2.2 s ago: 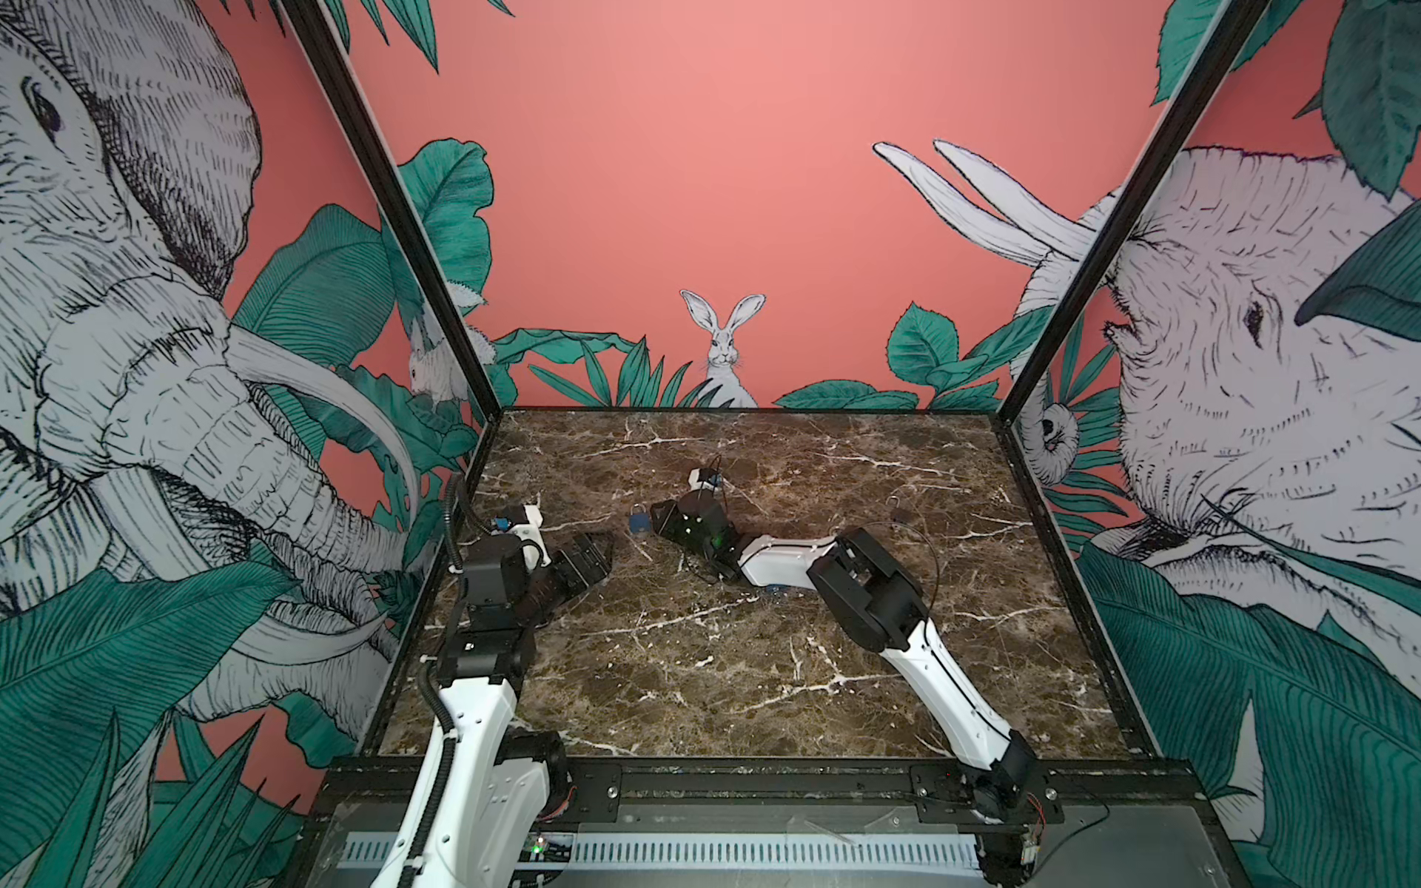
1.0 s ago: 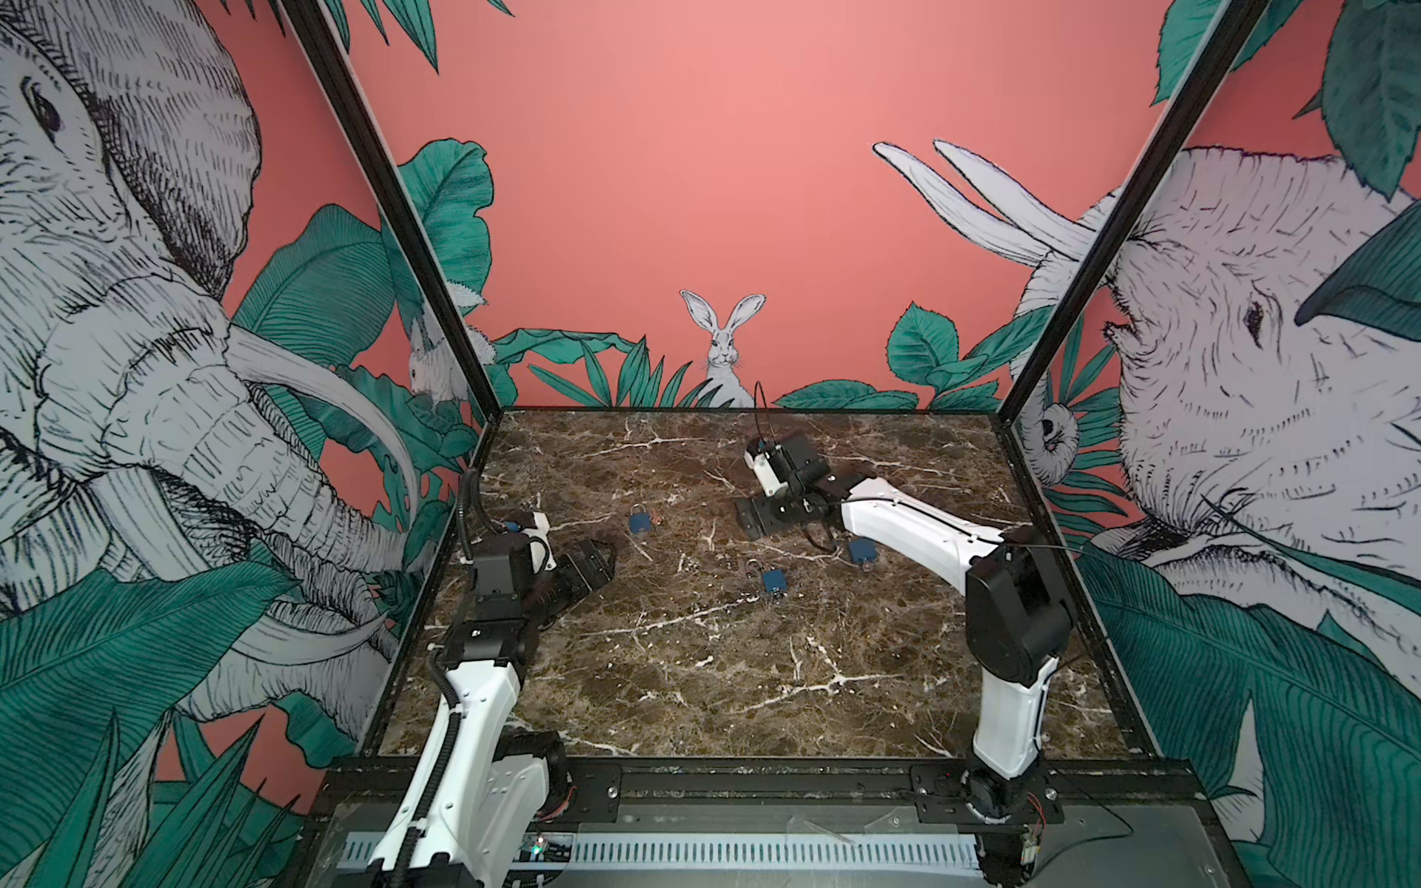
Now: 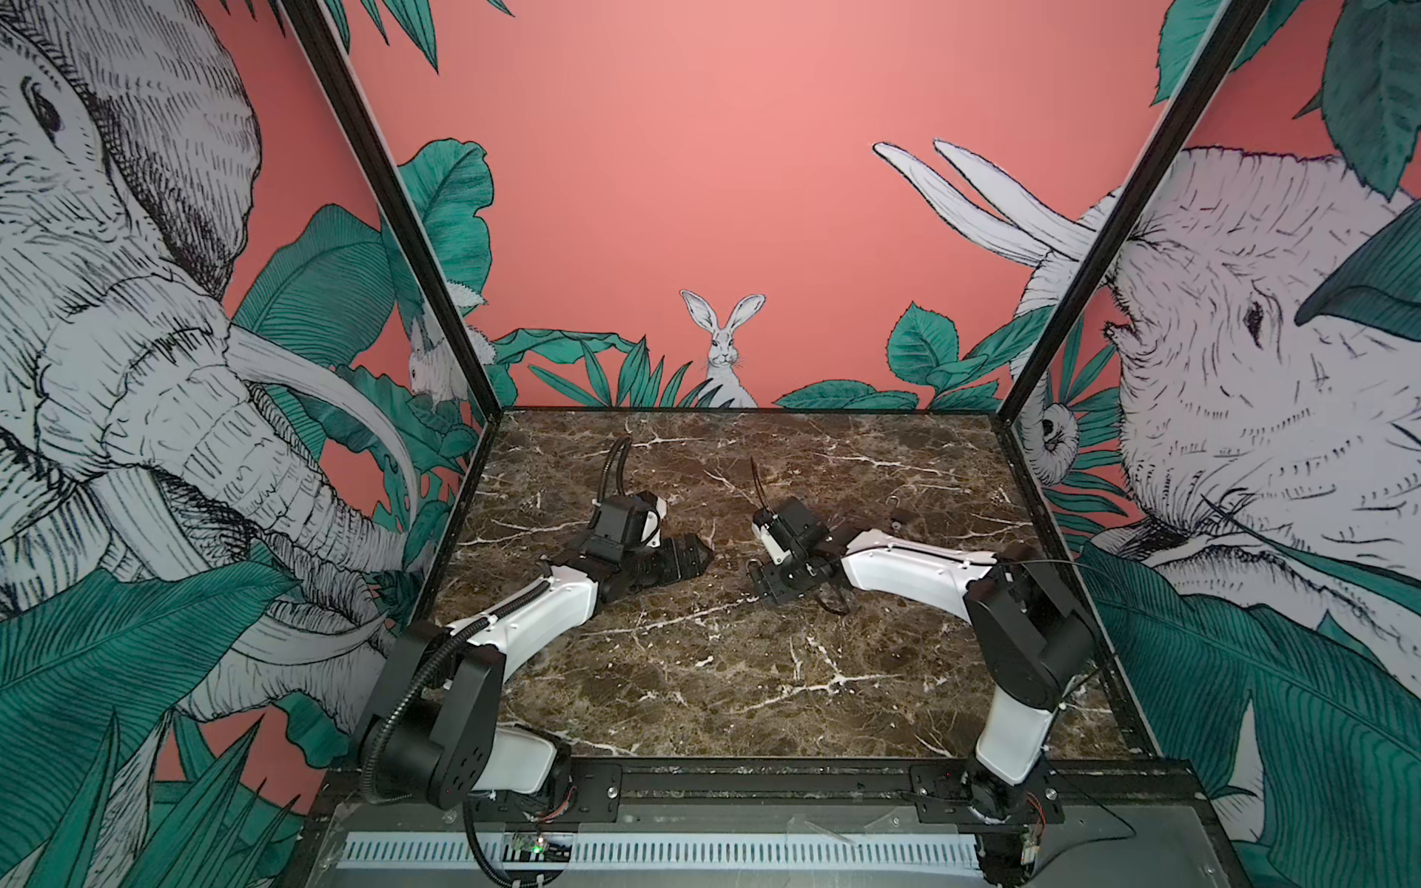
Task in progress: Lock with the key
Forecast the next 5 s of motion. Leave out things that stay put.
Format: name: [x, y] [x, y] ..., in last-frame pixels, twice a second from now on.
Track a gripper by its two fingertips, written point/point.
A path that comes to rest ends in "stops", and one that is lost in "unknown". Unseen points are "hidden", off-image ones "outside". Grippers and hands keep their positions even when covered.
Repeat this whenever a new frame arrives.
robot's left gripper: [669, 569]/[711, 555] [669, 560]/[711, 546] [670, 559]/[712, 545] [674, 560]/[714, 546] [684, 558]/[720, 546] [692, 551]/[724, 541] [703, 539]/[730, 531] [712, 542]/[732, 535] stops
robot's right gripper: [757, 588]/[792, 572] [759, 589]/[787, 577] [762, 589]/[787, 579] [766, 587]/[785, 579] [767, 584]/[782, 579] [751, 565]/[766, 560] [746, 568]/[760, 565] stops

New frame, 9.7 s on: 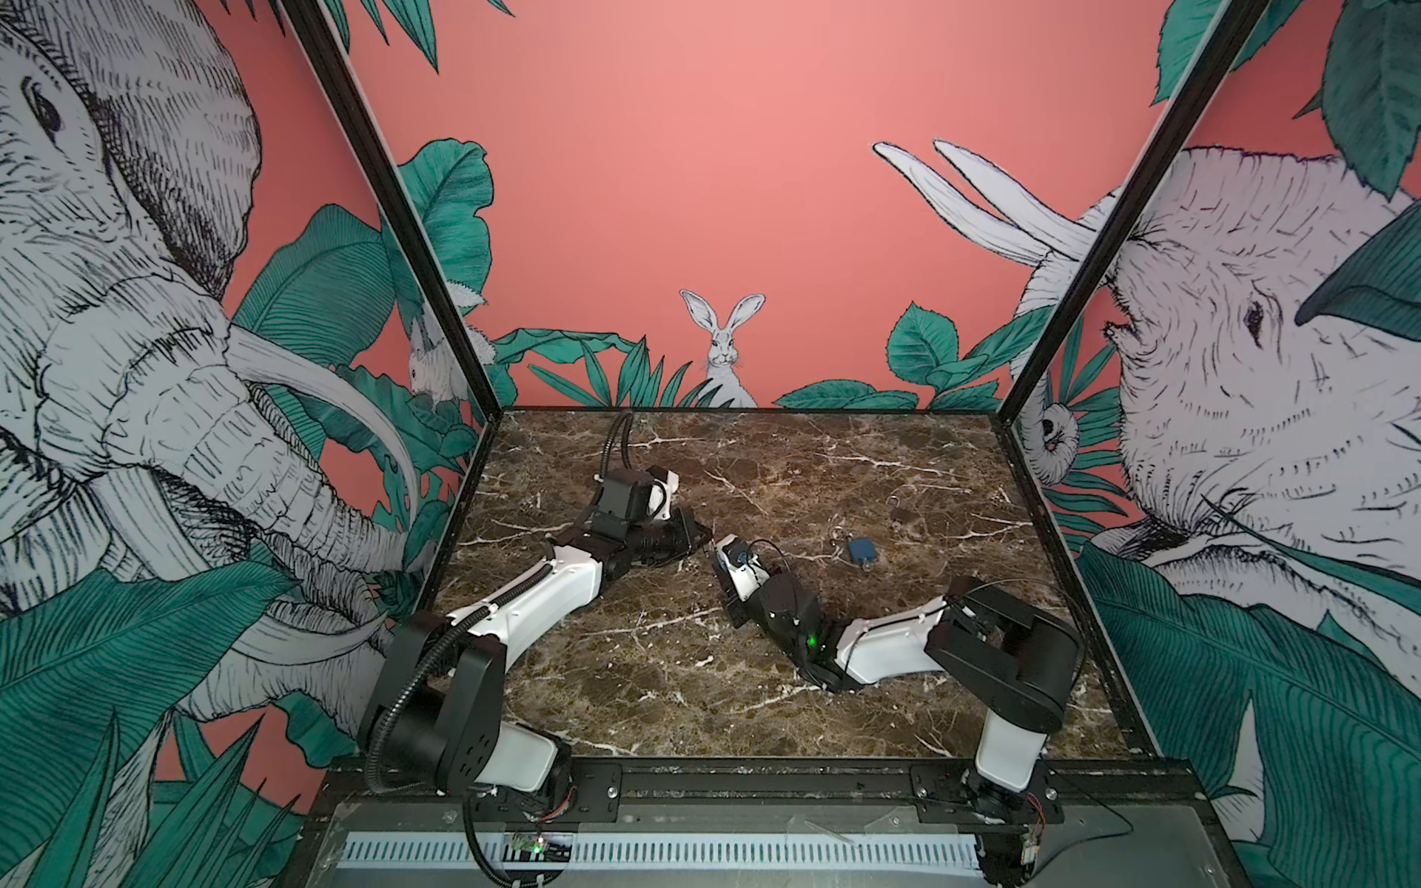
blue padlock with key: [722, 559] [722, 559] [725, 554] [731, 546] [730, 539] [729, 528] [731, 515] [732, 517] stops
robot's left gripper: [712, 535]/[712, 535] [711, 535]/[712, 535] [712, 536]/[712, 536] [718, 523]/[718, 523] [719, 510]/[719, 510] [719, 506]/[719, 506] [720, 525]/[720, 525] [695, 513]/[703, 512] [698, 513]/[710, 511] [700, 508]/[712, 507] [715, 508]/[723, 507]
robot's right gripper: [712, 566]/[725, 557] [713, 570]/[726, 561] [717, 568]/[723, 564] [727, 557]/[731, 554] [729, 544]/[731, 544] [732, 541]/[733, 543] [728, 519]/[729, 520] [734, 526]/[735, 527] [731, 530]/[732, 531] stops

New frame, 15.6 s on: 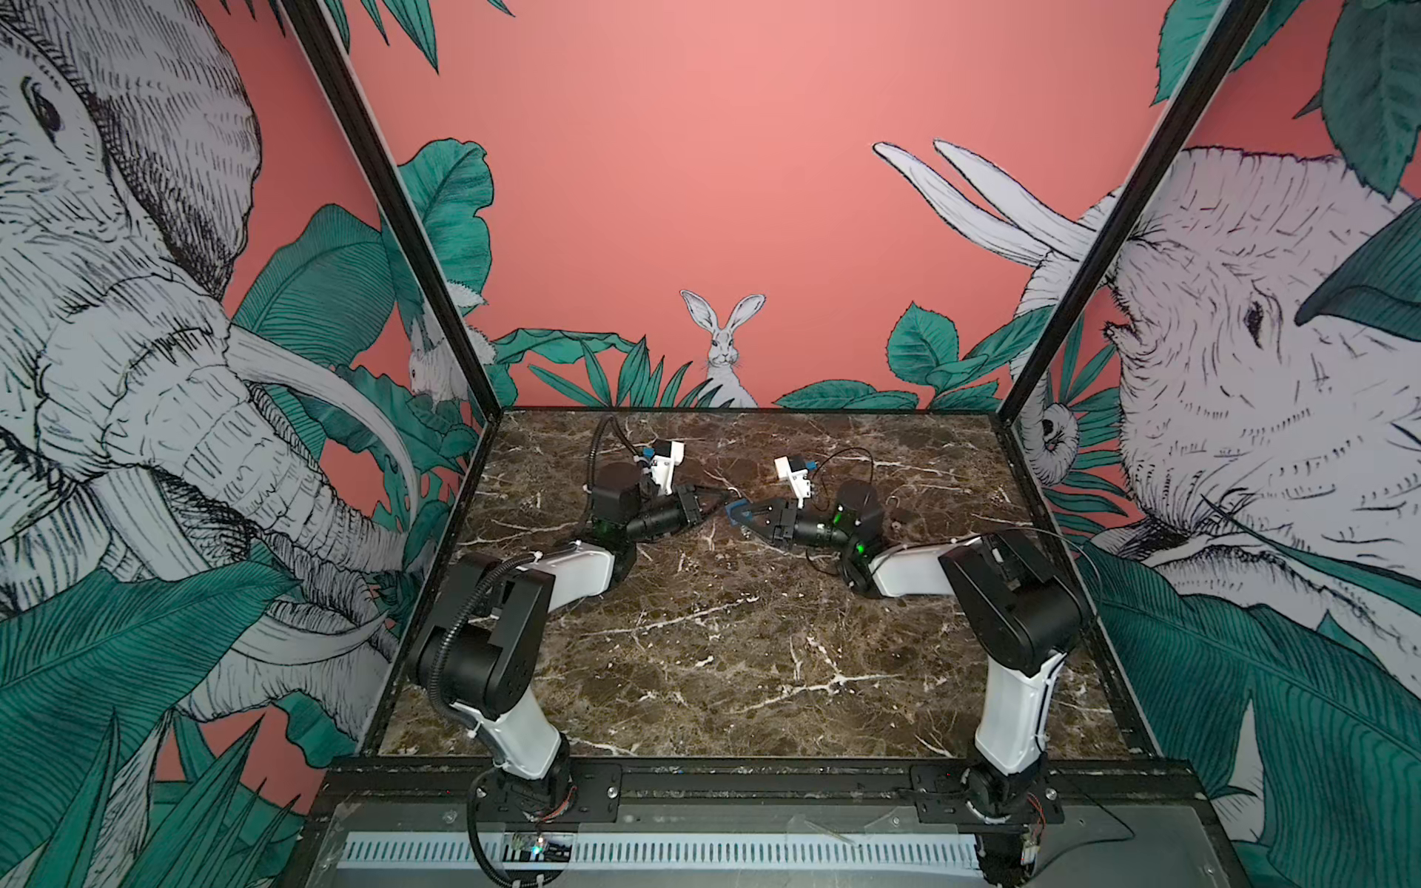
blue padlock with key: [737, 508] [736, 505] [735, 501] [735, 499] [737, 498] [724, 488] [717, 480] [697, 491] [697, 506] stops
robot's left gripper: [727, 494]/[727, 494] [727, 492]/[727, 492] [724, 485]/[724, 485] [724, 485]/[724, 485] [726, 484]/[727, 484] [716, 476]/[716, 476] [705, 465]/[705, 465] [692, 479]/[692, 479] [693, 493]/[693, 493] stops
robot's right gripper: [731, 515]/[733, 519] [738, 516]/[739, 522] [739, 517]/[740, 522] [741, 517]/[741, 517] [749, 516]/[749, 516] [755, 520]/[755, 520] [772, 520]/[772, 521] [781, 541]/[781, 541] stops

